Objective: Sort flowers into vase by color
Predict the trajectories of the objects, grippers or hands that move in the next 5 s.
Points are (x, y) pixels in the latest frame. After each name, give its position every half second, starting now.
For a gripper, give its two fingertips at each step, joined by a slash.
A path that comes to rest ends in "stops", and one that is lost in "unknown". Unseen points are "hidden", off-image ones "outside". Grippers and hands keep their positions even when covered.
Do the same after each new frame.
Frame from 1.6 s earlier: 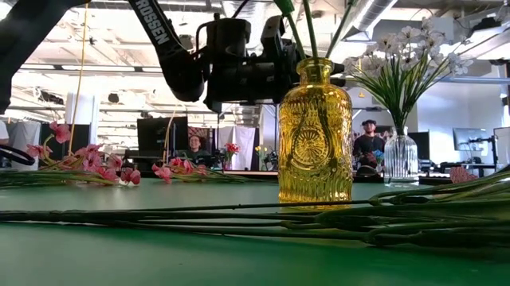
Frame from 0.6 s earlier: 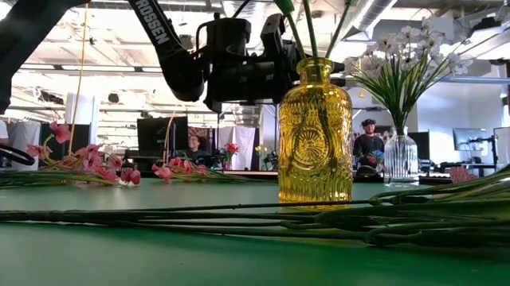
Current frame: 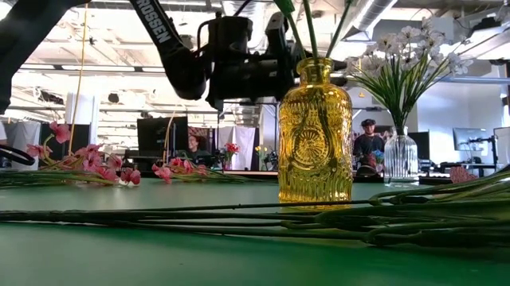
small pink flower sprig: (195, 171) (195, 171) (195, 171) (195, 171) (195, 171) (193, 171) (189, 171) (207, 137) (232, 94) (254, 54) (269, 28)
robot's left gripper: (345, 77)/(345, 65) (356, 98)/(361, 88) (309, 95)/(312, 89) (264, 118)/(262, 116) (248, 142)/(246, 140) (231, 162)/(227, 162) (205, 183)/(202, 183) (216, 170)/(216, 170) (242, 108)/(242, 108) (258, 54)/(258, 54) (270, 32)/(270, 32)

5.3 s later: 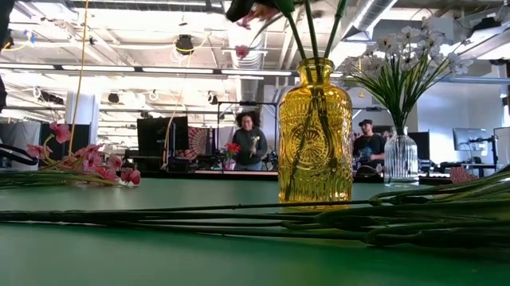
small pink flower sprig: (275, 13) (267, 2) (265, 14) (265, 14) (252, 8) (238, 2) hidden hidden hidden hidden hidden
robot's left gripper: (285, 10)/(285, 10) outside outside outside outside outside outside outside outside stops

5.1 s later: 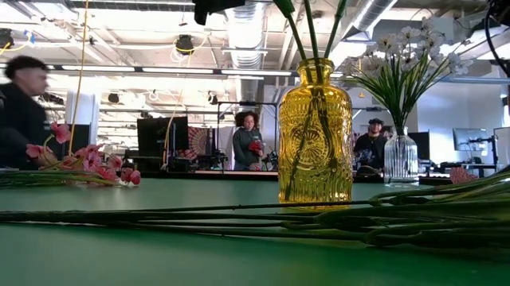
robot's left gripper: (245, 2)/outside (245, 2)/outside (245, 3)/outside (245, 3)/outside (245, 3)/outside (245, 3)/outside (245, 2)/outside (226, 48)/(231, 38) (157, 89)/(167, 82) (70, 116)/(75, 118) outside

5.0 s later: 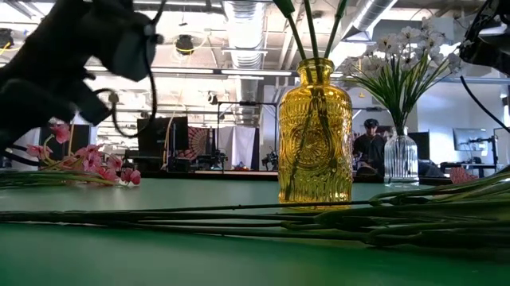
large pink flower bunch: (70, 168) (95, 167) (116, 167) hidden hidden hidden hidden hidden hidden hidden hidden
robot's left gripper: outside outside (48, 164)/(48, 164) (206, 48)/(207, 47) outside outside outside outside outside outside outside

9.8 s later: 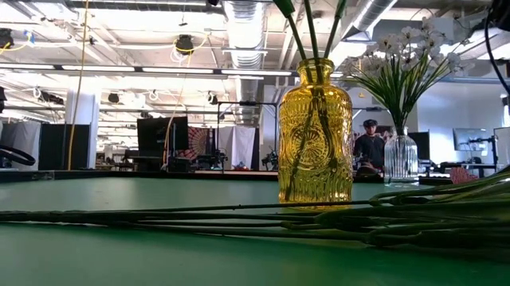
long green flower stem bunch: (343, 217) (343, 217) (343, 217) (343, 217) (343, 217) (343, 217) (343, 217) (343, 217) (342, 217) (361, 151) (370, 171)
robot's left gripper: outside outside outside outside outside (173, 53)/(164, 28) (99, 74)/(55, 41) (163, 138)/(107, 120) (129, 223)/(75, 234) (27, 195)/(23, 196) outside

